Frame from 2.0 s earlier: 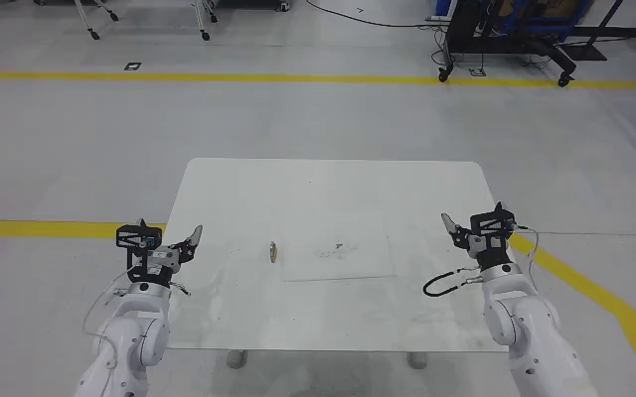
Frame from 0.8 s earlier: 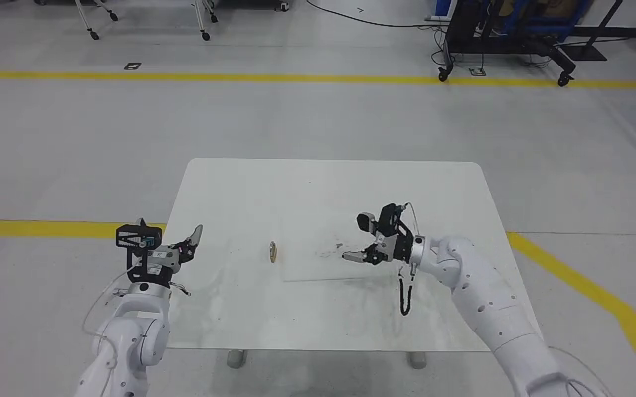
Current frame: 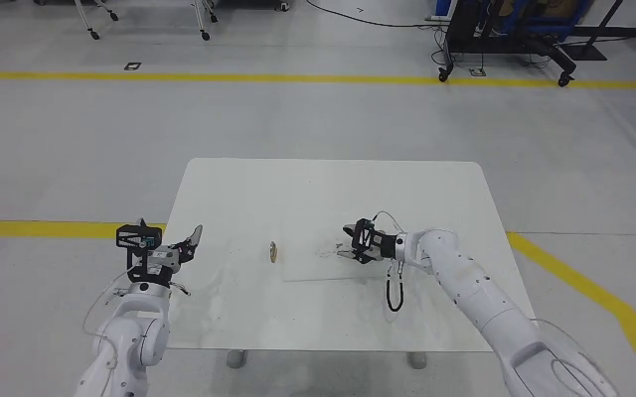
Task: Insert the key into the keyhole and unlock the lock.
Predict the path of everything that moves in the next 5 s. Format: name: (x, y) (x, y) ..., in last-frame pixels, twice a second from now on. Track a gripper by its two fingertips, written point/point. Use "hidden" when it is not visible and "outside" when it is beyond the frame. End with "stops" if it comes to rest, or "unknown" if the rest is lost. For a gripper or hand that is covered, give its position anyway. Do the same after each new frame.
small metal key: (338, 246) (338, 246) (337, 234) (356, 201) (342, 204) (329, 207) (319, 210) (314, 213) (309, 216) stops
robot's left gripper: (143, 221)/(207, 228) (143, 221)/(207, 228) (143, 221)/(207, 228) (143, 221)/(207, 228) (187, 215)/(234, 215) (229, 213)/(255, 202) (296, 212)/(285, 192) (304, 214)/(306, 209) stops
robot's right gripper: (338, 256)/(346, 227) (335, 244)/(335, 243) (335, 231)/(335, 231) (361, 196)/(361, 195) (351, 208)/(351, 208) (352, 200)/(352, 200) (325, 200)/(325, 200) (317, 204)/(317, 204) (312, 206)/(312, 206) (312, 206)/(311, 207) (318, 224)/(319, 218)

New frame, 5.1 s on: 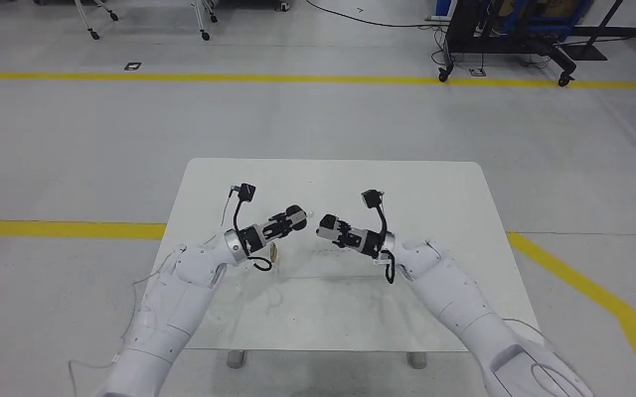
small metal key: (307, 215) (314, 228) (316, 233) (319, 233) (327, 227) (336, 221) (343, 216) stops
robot's left gripper: (307, 213)/(307, 213) (316, 228)/(316, 228) (318, 233)/(318, 233) (318, 234)/(319, 234) (307, 223)/(311, 225) (284, 207)/(287, 204) (233, 217)/(270, 249) (256, 246)/(288, 275) (268, 244)/(285, 258) (274, 245)/(275, 245) (274, 247)/(275, 248)
robot's right gripper: (319, 231)/(322, 223) (320, 234)/(323, 231) (320, 233)/(322, 232) (318, 233)/(318, 233) (330, 226)/(330, 226) (348, 215)/(348, 215) stops

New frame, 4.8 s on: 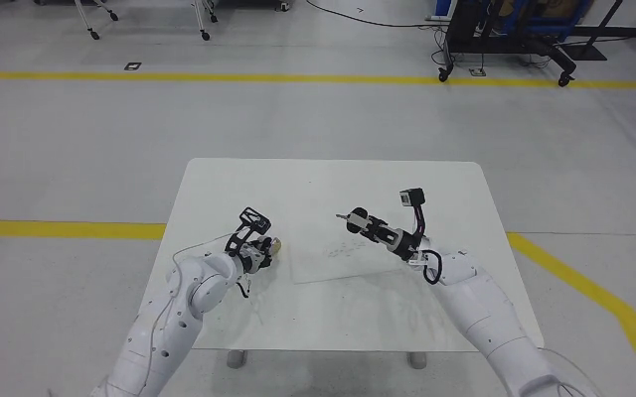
small metal key: (343, 216) (343, 216) (343, 216) (341, 217) (331, 219) (323, 220) (316, 209) (311, 190) (306, 190) (308, 188) (305, 195)
brass padlock: (273, 246) (274, 247) (276, 248) (279, 245) (285, 232) (289, 221) (290, 216) (290, 216) (286, 211) (280, 206) (276, 207)
robot's left gripper: (274, 246)/(274, 247) (271, 242)/(280, 249) (275, 241)/(279, 245) (277, 231)/(278, 232) (286, 227)/(286, 227) (290, 213)/(290, 214) (290, 209)/(290, 209) (295, 211)/(295, 210) (292, 205)/(292, 204) (287, 200)/(287, 199) (279, 199)/(279, 199)
robot's right gripper: (348, 215)/(348, 215) (348, 215)/(348, 215) (348, 215)/(348, 215) (348, 215)/(348, 215) (347, 216)/(347, 216) (328, 219)/(327, 219) (318, 208)/(318, 208) (313, 190)/(313, 190) (311, 190)/(311, 190) (313, 187)/(313, 187) (312, 193)/(312, 193)

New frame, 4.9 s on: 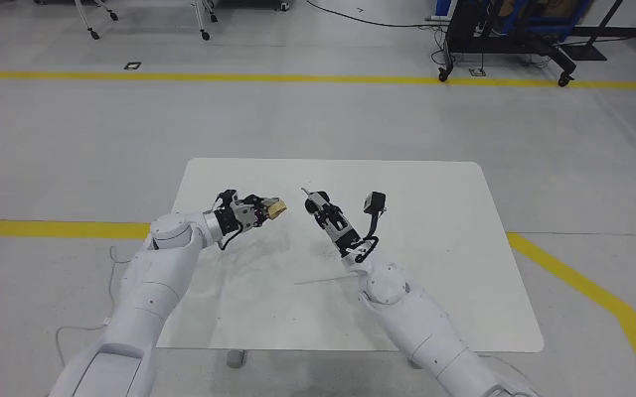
small metal key: (306, 193) (301, 204) (296, 209) (291, 214) (292, 214) (292, 213) (290, 213) (288, 212) stops
robot's right gripper: (312, 193)/(312, 193) (307, 204)/(307, 204) (294, 221)/(294, 221) (294, 217)/(294, 217) (296, 212)/(296, 212) (297, 212)/(297, 212) (289, 215)/(289, 215) (289, 209)/(289, 210) (285, 203)/(299, 223) (303, 199)/(289, 229) (293, 207)/(289, 214)

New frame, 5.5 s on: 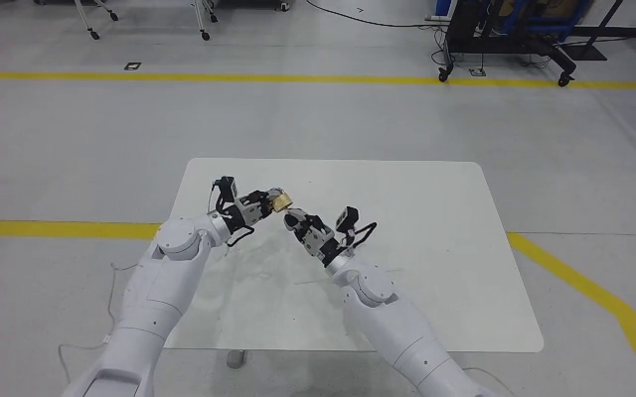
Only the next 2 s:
small metal key: (287, 208) (292, 208) (292, 208) (320, 248) (304, 254)
brass padlock: (280, 199) (284, 198) (284, 198) (312, 237) (303, 240)
robot's left gripper: (285, 192)/(285, 192) (287, 191)/(287, 190) (285, 191)/(285, 191) (309, 230)/(310, 229) (290, 234)/(316, 217)
robot's right gripper: (290, 209)/(290, 209) (295, 207)/(294, 208) (308, 194)/(295, 210) (379, 176)/(357, 199) (380, 176)/(358, 199)

